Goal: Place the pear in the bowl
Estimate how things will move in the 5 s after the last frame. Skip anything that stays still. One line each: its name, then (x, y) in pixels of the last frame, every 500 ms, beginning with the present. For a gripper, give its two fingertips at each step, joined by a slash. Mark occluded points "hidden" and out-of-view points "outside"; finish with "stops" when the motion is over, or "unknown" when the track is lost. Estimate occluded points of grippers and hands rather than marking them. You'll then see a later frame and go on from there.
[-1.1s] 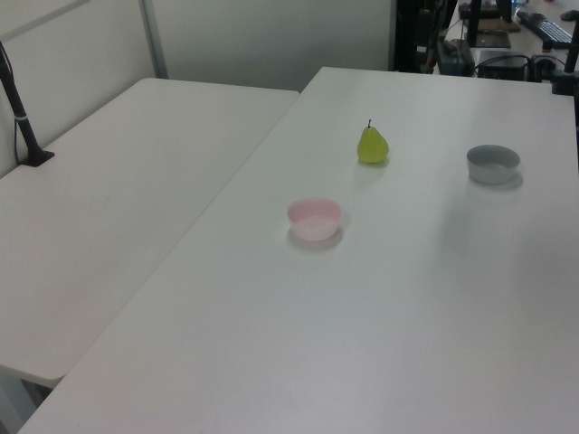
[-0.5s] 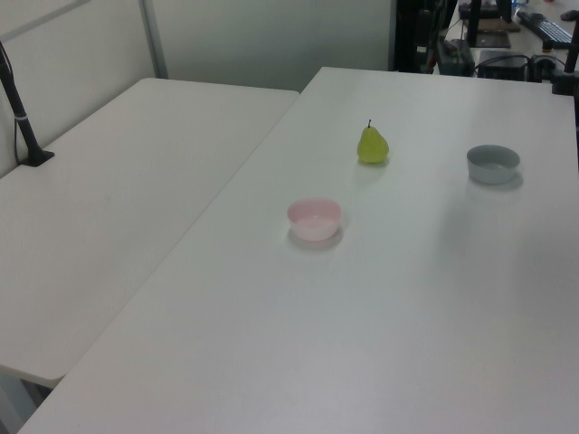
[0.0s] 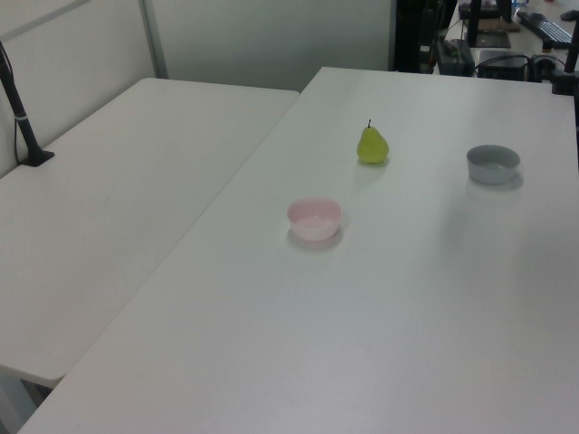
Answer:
green pear: (373, 146) (373, 146) (373, 146) (373, 146) (373, 146) (373, 146) (374, 144) (375, 140) (393, 106) (409, 86) (417, 76)
gripper: (430, 48)/(423, 62) (427, 49)/(430, 65) (401, 72)/(400, 90) (388, 96)/(381, 114) (379, 115)/(371, 134) (375, 125)/(367, 143) (373, 132)/(369, 143) (374, 128)/(370, 138) (392, 93)/(389, 103) (413, 67)/(409, 76) (418, 58)/(413, 66)

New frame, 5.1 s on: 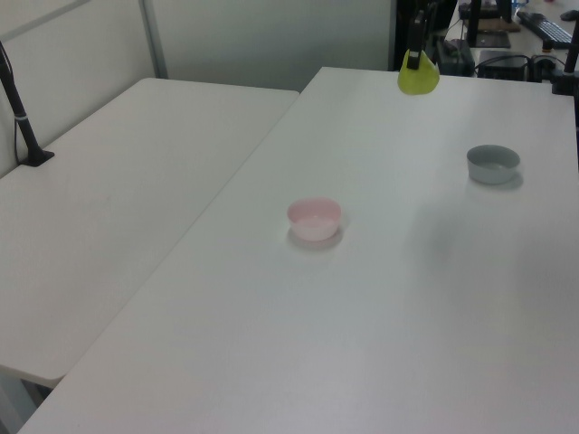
green pear: (418, 74) (386, 89) (342, 140) (325, 180) (318, 198) (313, 208) (310, 212) stops
gripper: (417, 60)/(412, 68) (389, 74)/(383, 80) (344, 125)/(338, 133) (324, 166)/(317, 176) (319, 180)/(312, 191) (315, 193)/(308, 204) (317, 181)/(304, 203) (328, 148)/(314, 168) (383, 96)/(367, 113) (437, 58)/(418, 72) (444, 46)/(430, 57)

